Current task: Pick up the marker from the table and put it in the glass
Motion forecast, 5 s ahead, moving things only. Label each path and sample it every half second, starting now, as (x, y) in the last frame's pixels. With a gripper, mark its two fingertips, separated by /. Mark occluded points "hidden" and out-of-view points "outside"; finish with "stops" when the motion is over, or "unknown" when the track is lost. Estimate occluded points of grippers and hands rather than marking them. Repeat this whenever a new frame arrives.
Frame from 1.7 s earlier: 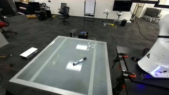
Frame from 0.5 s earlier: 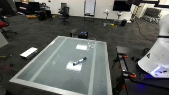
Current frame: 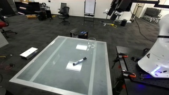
gripper: (108, 15)/(112, 19) (98, 25)/(101, 31) (93, 33)/(95, 40) (92, 40)/(95, 47) (92, 40)/(94, 48) (90, 44)/(93, 51) (86, 48)/(90, 55) (82, 50)/(87, 57) (78, 52)/(83, 59) (76, 55)/(80, 62) (76, 58)/(79, 63)

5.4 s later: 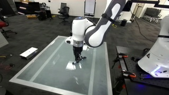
black and white marker: (79, 60) (80, 59) (80, 56) (80, 52) (82, 50) (85, 49) (85, 46) (85, 43) (85, 40) (85, 39) hidden
gripper: (76, 60)/(78, 62) (77, 60)/(78, 62) (76, 56)/(77, 57) (77, 51)/(77, 52) (81, 48)/(81, 49) (83, 48)/(82, 49) (82, 43)/(82, 44) (82, 38)/(81, 40) (83, 38)/(82, 39) (84, 34)/(83, 35) (85, 29)/(83, 30)

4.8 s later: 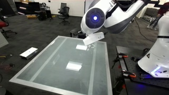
gripper: (85, 31)/(83, 32) (85, 28)/(83, 28) (86, 28)/(84, 28) (88, 27)/(86, 27) (92, 23)/(90, 23) (96, 23)/(94, 23) (98, 26)/(96, 26) (98, 28)/(97, 28) (95, 26)/(93, 26) (93, 29)/(92, 28) (94, 31)/(92, 31)

